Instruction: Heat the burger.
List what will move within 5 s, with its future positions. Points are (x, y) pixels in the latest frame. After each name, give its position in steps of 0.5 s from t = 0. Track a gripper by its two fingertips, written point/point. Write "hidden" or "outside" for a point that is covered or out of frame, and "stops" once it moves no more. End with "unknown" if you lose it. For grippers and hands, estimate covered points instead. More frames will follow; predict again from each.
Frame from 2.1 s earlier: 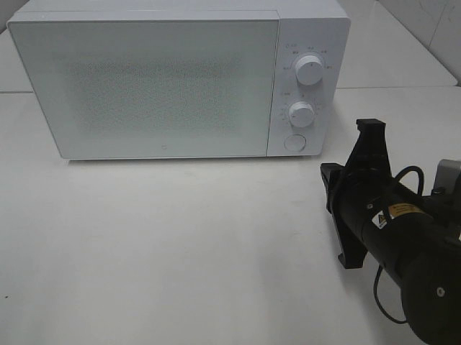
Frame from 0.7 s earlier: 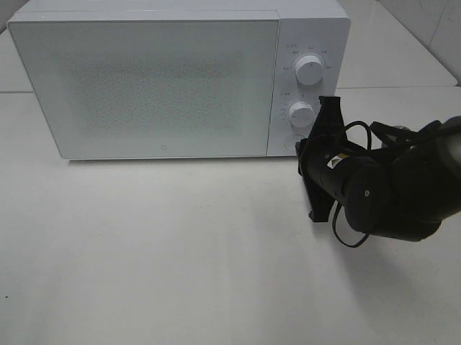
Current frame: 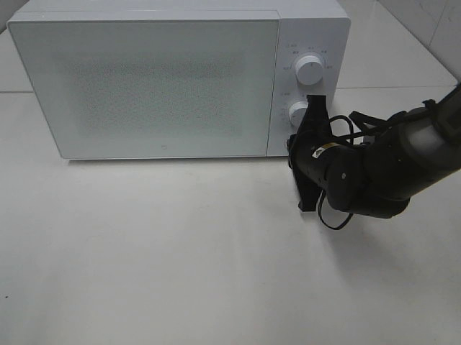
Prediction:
white microwave door: (153, 89) (153, 89) (153, 89) (150, 98) (134, 120) (108, 140) (83, 160) (78, 164) stops
right gripper: (292, 139)/(292, 145) (297, 137)/(297, 143) (295, 139)/(295, 144) (292, 138)/(292, 144) (291, 136)/(291, 142) (292, 135)/(292, 140) (292, 133)/(292, 139) (299, 147)/(299, 154) (278, 135)/(291, 178) (291, 192)/(316, 223) (358, 233)/(341, 226)

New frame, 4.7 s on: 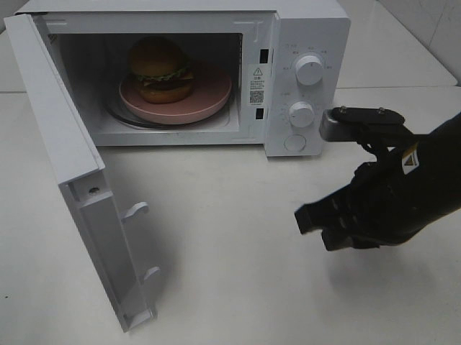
burger with lettuce: (161, 70) (161, 70) (161, 70) (161, 70) (161, 70) (161, 70) (161, 70) (161, 70) (161, 71) (160, 72) (158, 79)
right gripper: (298, 218)/(328, 240) (389, 240)/(347, 219) (415, 207)/(348, 177) (369, 161)/(316, 144) (306, 153)/(265, 139) (255, 152)/(226, 139) (220, 151)/(199, 138) (196, 143)/(182, 128) (184, 132)/(176, 114) (184, 123)/(180, 107) (192, 122)/(189, 112)

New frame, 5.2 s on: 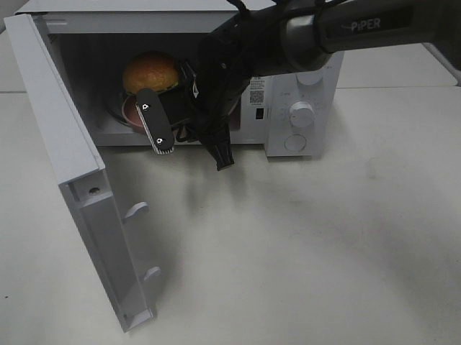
pink plate: (180, 103) (181, 108) (195, 116) (227, 126) (272, 141) (328, 160) (400, 184) (451, 159) (460, 157) hidden hidden
burger with lettuce: (156, 86) (153, 96) (164, 103) (192, 108) (233, 117) (285, 131) (352, 147) (413, 117) (441, 118) hidden hidden
right gripper: (197, 125)/(194, 116) (207, 130)/(204, 123) (228, 143)/(225, 135) (265, 160)/(262, 152) (313, 187)/(310, 177) (362, 230)/(354, 212) (435, 265)/(426, 244) outside outside outside outside

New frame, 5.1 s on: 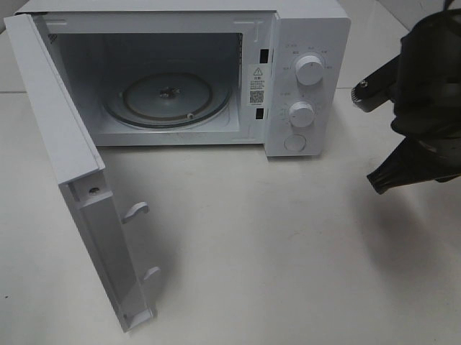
right gripper: outside outside (460, 221)/(458, 212) (455, 233)/(447, 225) (437, 224)/(419, 220) (404, 219)/(393, 209) (400, 210)/(392, 195) (441, 203)/(433, 185) outside outside outside

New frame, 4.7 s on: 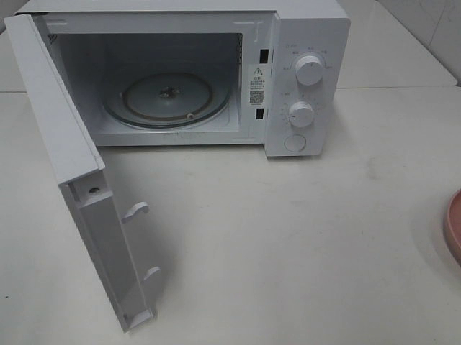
white microwave door: (78, 164) (78, 164) (78, 164) (78, 164) (78, 164) (78, 164) (78, 164) (78, 164) (78, 164) (78, 164) (117, 143)
left gripper: outside outside outside outside outside outside outside outside outside (20, 118)/(25, 124) (61, 100)/(66, 105)

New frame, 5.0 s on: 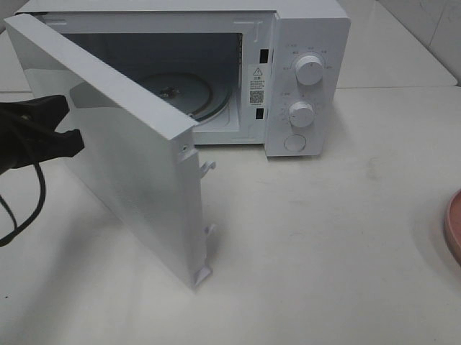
white microwave door: (117, 143) (142, 116) (150, 99) (153, 91) stops
left gripper: (61, 100)/(66, 105) (115, 101)/(121, 104) (145, 87)/(152, 88) (161, 78)/(169, 79) (186, 92)/(194, 94) (222, 118)/(231, 121) (258, 145)/(267, 148) (192, 147)/(200, 152) (57, 135)/(64, 140) outside outside

